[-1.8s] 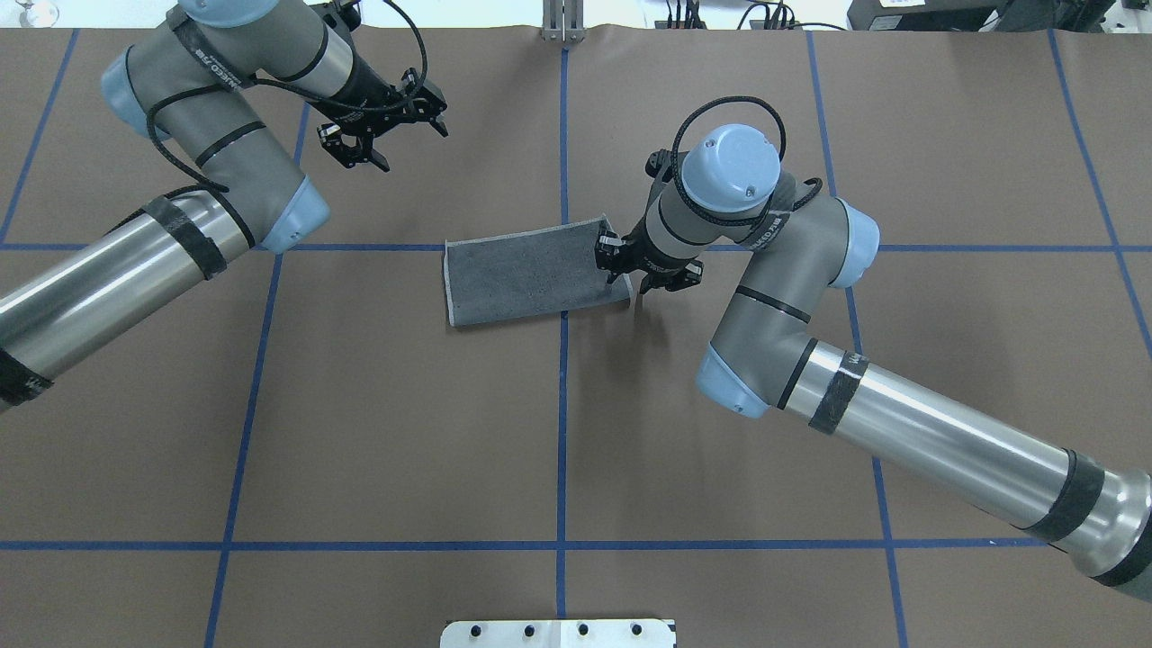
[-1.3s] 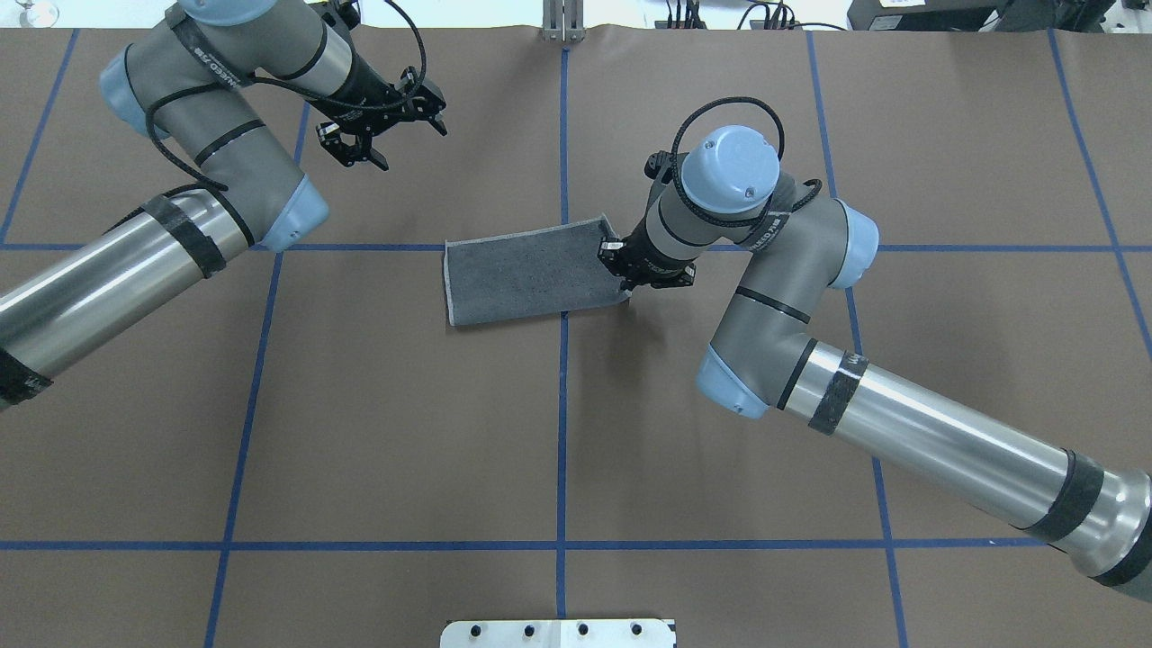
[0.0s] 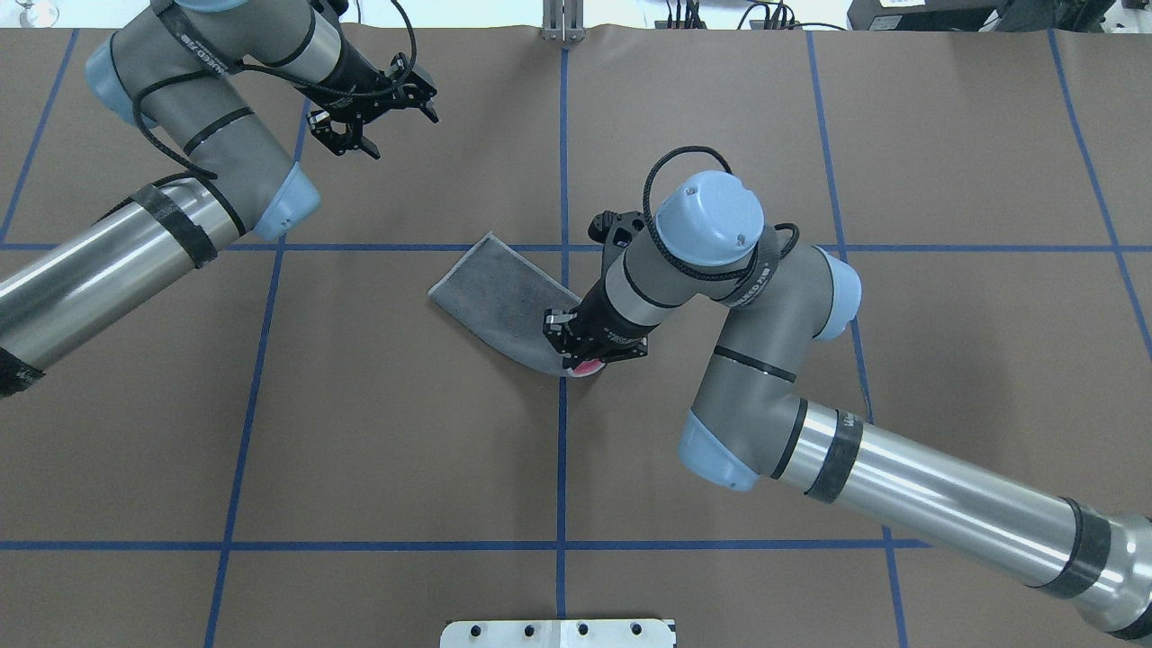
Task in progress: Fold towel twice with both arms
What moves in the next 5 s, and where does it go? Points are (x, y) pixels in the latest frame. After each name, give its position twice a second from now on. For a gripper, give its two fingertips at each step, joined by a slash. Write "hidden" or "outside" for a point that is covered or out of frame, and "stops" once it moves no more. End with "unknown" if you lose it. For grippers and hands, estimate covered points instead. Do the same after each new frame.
grey and pink towel: (515, 306) (481, 380) (463, 413) stops
robot's left gripper: (379, 154)/(432, 121) (367, 159)/(419, 126) (351, 165)/(403, 135) (340, 156)/(393, 125) (292, 147)/(344, 114) (241, 206)/(294, 171) (295, 343)/(353, 306) (358, 463)/(418, 427) (368, 502)/(429, 468) (373, 512)/(430, 482) (388, 512)/(424, 493)
robot's right gripper: (566, 362)/(567, 362) (465, 458)/(465, 458) (402, 471)/(403, 471) (362, 464)/(424, 469) (442, 368)/(513, 382) (567, 264)/(633, 280) (652, 233)/(714, 242) (673, 233)/(735, 241) stops

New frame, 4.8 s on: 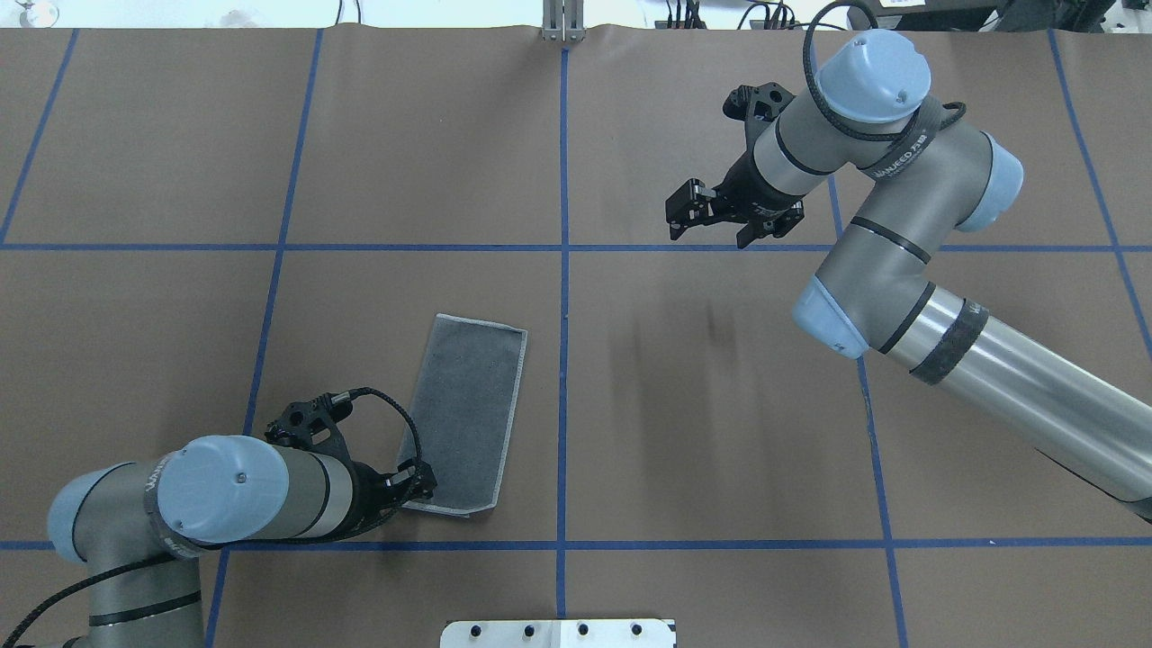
grey and pink towel: (461, 414) (461, 414) (465, 415) (468, 410) (471, 381) (472, 367) (472, 362) (472, 359) (467, 354) (452, 344) (452, 344)
robot's left gripper: (380, 514)/(429, 489) (396, 509)/(421, 496) (423, 501)/(424, 500) (455, 479)/(456, 478) (469, 382)/(469, 382) (460, 328)/(461, 327) (457, 322)/(458, 321) (465, 320)/(465, 319) (452, 318)/(463, 308) (423, 323)/(467, 283) (433, 301)/(478, 258)

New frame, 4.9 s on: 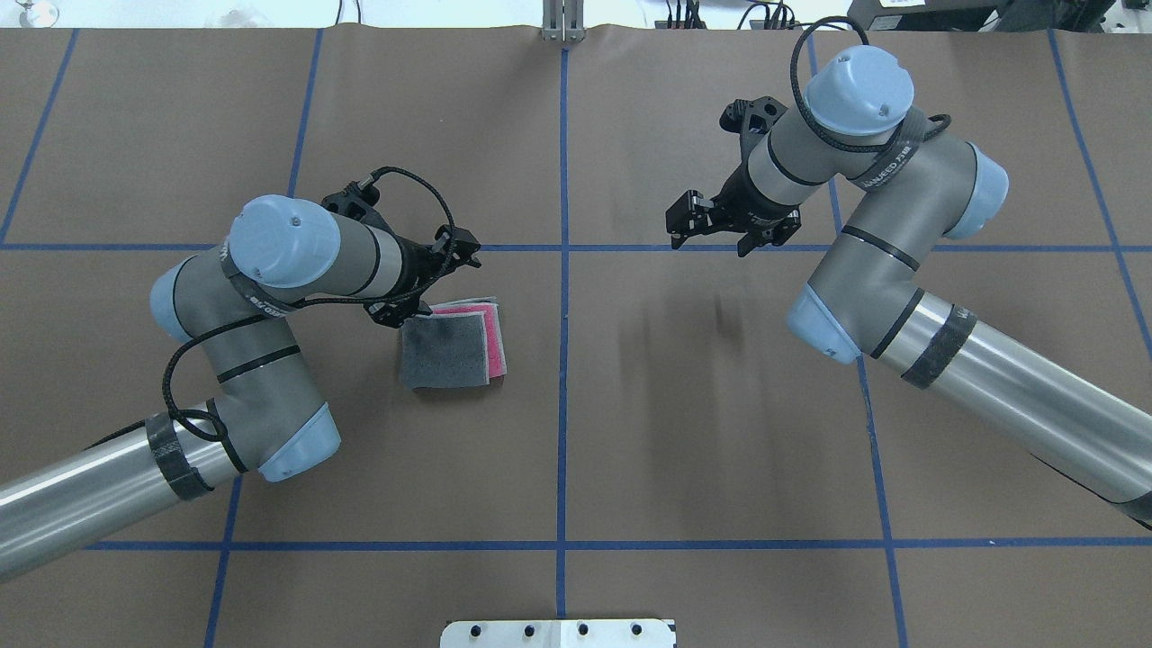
robot's left gripper: (429, 306)/(474, 263) (428, 258)/(473, 210) (302, 165)/(363, 126) (104, 102)/(184, 96) outside outside outside outside outside outside outside
robot's right gripper: (675, 244)/(736, 251) (695, 219)/(756, 228) (786, 172)/(850, 173) (941, 132)/(1010, 115) (1106, 134)/outside outside outside outside outside outside outside

